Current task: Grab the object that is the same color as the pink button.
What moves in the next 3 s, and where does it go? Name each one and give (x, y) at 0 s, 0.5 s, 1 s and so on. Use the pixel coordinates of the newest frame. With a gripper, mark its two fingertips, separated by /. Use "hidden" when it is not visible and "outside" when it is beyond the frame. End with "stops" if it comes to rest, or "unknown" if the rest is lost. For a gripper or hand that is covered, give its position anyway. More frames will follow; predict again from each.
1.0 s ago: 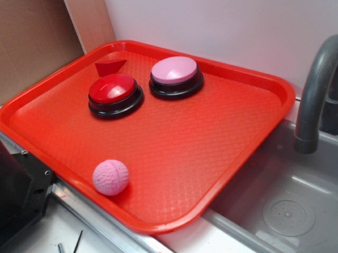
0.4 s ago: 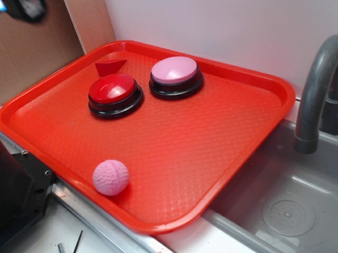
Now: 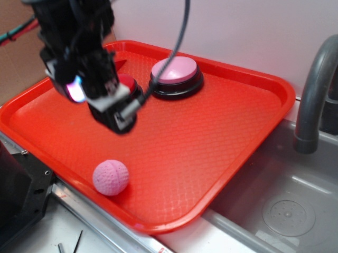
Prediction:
pink textured ball: (111, 178) (111, 178) (111, 178) (111, 178) (104, 162) (95, 143) (89, 131)
robot's right gripper: (86, 104)/(118, 126) (83, 146)/(111, 172) (93, 142)/(120, 168) (83, 160)/(114, 183) (104, 180)/(138, 202) (106, 180)/(128, 196) (55, 96)/(68, 111)

